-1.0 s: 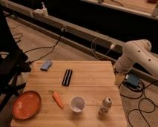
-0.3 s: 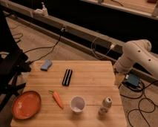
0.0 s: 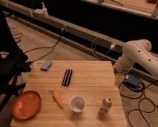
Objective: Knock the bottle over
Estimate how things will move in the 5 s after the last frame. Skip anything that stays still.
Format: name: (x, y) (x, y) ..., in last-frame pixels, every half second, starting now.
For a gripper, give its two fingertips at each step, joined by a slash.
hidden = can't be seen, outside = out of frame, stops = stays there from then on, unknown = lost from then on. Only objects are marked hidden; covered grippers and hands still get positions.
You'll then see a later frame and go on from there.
small white bottle: (105, 106) (105, 106) (105, 106) (105, 106) (105, 106) (105, 106) (105, 106) (105, 106) (105, 106) (105, 106) (99, 104)
robot's right gripper: (116, 85)/(115, 69) (116, 84)/(115, 69) (115, 81)/(115, 73) (115, 81)/(115, 80) (119, 90)/(118, 89) (125, 98)/(125, 97) (125, 98)/(125, 97) (127, 105)/(127, 104) (124, 112)/(124, 111) (117, 113)/(116, 111) (106, 103)/(106, 102)

